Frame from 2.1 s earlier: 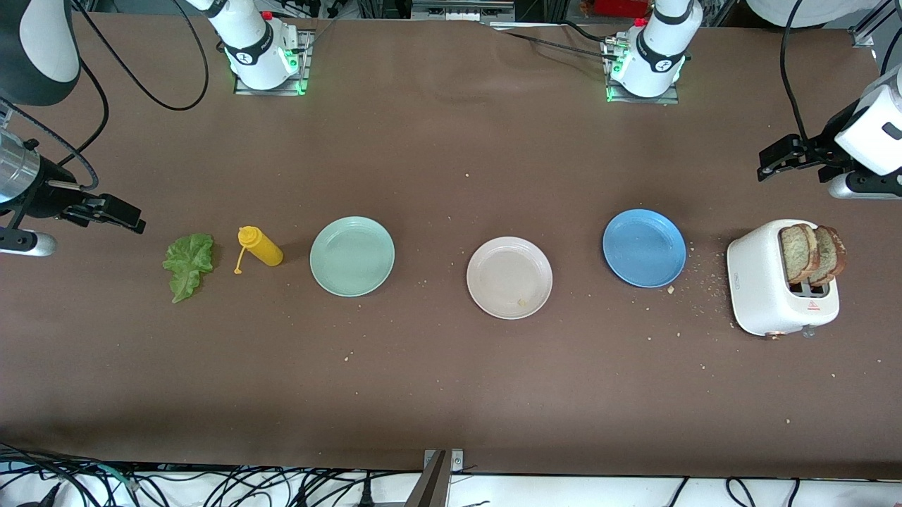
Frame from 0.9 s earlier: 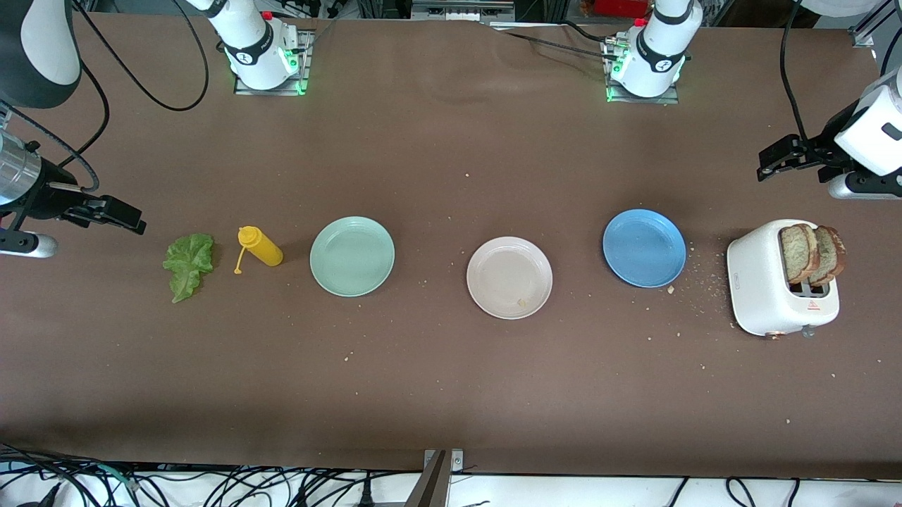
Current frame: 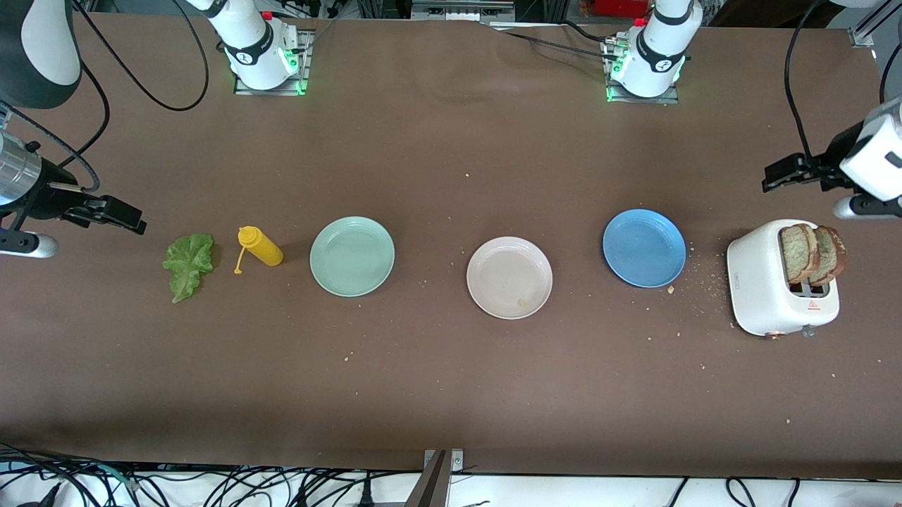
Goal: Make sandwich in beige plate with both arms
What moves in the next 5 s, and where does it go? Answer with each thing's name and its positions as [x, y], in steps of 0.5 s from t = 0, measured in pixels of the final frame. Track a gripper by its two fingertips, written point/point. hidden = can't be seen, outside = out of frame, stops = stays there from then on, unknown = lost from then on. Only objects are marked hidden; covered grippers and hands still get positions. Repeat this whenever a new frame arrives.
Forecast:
bread slice: [798, 255] [798, 255] [798, 255] [798, 255] [798, 255] [798, 255] [802, 252] [808, 247] [815, 243] [753, 245] [651, 253]
robot's left gripper: [765, 186]/[819, 185] [759, 220]/[808, 221] [767, 228]/[817, 232] [819, 231]/[869, 226] [806, 238]/[854, 234] [793, 247]/[838, 243] [777, 243]/[815, 240] [787, 238]/[795, 238] [810, 227]/[814, 227] [802, 213]/[806, 213] [669, 233]/[671, 233]

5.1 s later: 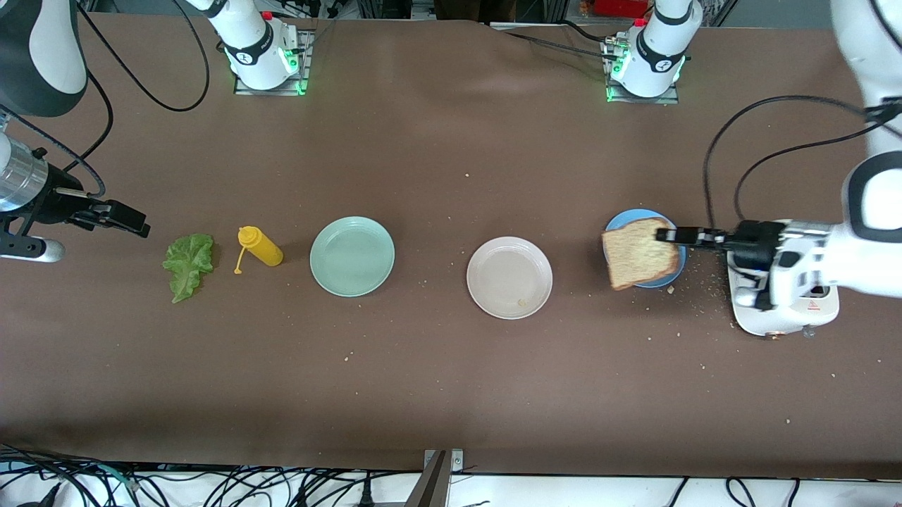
bread slice: [640, 254] [595, 260] [550, 266] [505, 272] [510, 275] stops
robot's left gripper: [655, 233]/[657, 234] [560, 255]/[562, 256] [521, 260]/[523, 261] [515, 257]/[517, 258] [512, 255]/[516, 257] [536, 273]/[562, 279] [608, 285]/[644, 289] [713, 264]/[760, 265] [764, 260]/[811, 256] stops
robot's right gripper: [95, 226]/[144, 232] [95, 229]/[144, 236] [103, 235]/[153, 231] [119, 239]/[157, 217] [135, 236]/[159, 202] [169, 231]/[183, 192] [203, 236]/[213, 198] [226, 246]/[236, 210] [245, 261]/[257, 225] [263, 268]/[275, 233] [279, 269]/[284, 258]

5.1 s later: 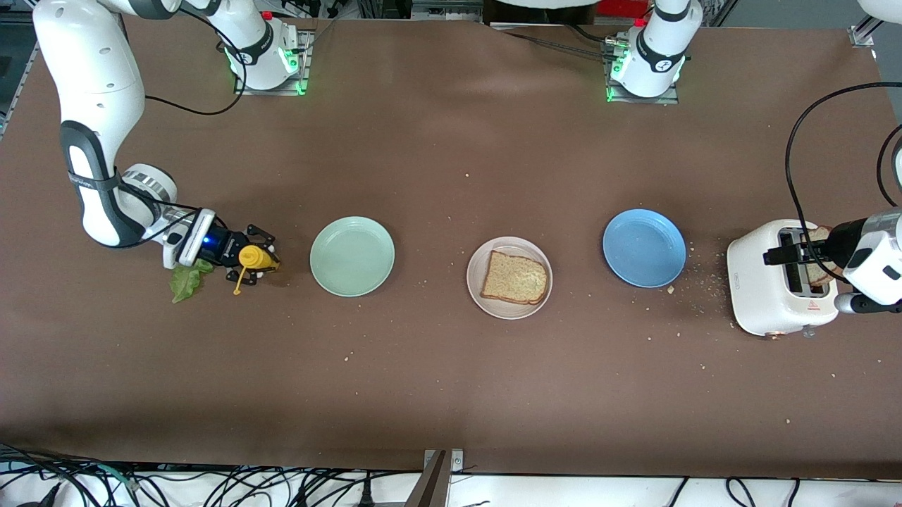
yellow mustard bottle: [257, 259] [278, 285] [311, 300] [338, 304] [343, 309] [345, 309] [339, 308] [325, 306] [309, 298] [291, 289] [298, 284]
robot's right gripper: [280, 271]/[283, 263] [291, 298]/[292, 297] [326, 313]/[327, 312] [358, 314]/[359, 313] [351, 317]/[352, 316] [351, 317]/[352, 316] [347, 315]/[348, 314] [334, 310]/[336, 309] [325, 300]/[327, 299] [311, 292]/[312, 291] [324, 290]/[325, 288]

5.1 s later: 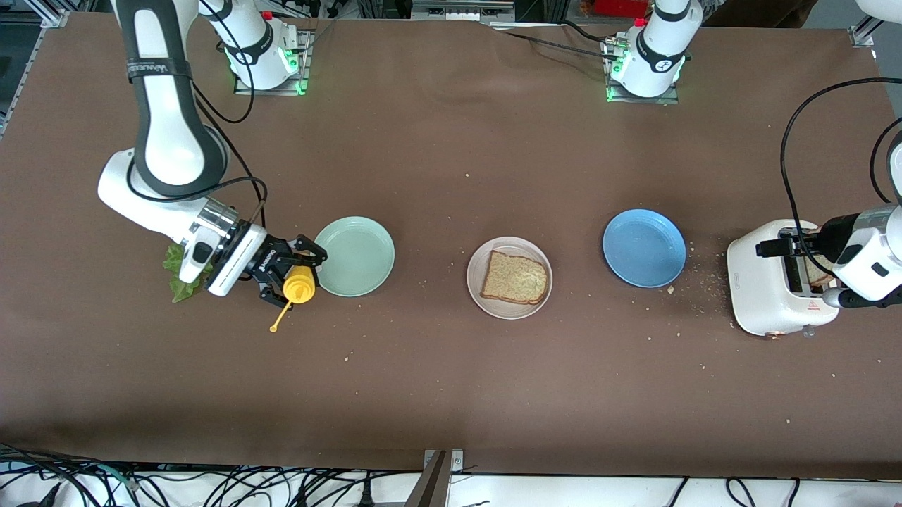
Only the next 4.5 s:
yellow mustard bottle: [299, 283] [291, 276] [279, 268] [298, 255] [356, 247] [387, 252] [415, 258] [419, 263] [417, 269] [416, 274]
robot's right gripper: [326, 290]/[327, 288] [304, 280]/[304, 279] [274, 270]/[275, 268] [297, 260]/[298, 259] [350, 259]/[350, 257] [386, 268]/[386, 267] [405, 271]/[405, 270] [420, 269]/[420, 268] [428, 274]/[428, 274] [414, 285]/[415, 284]

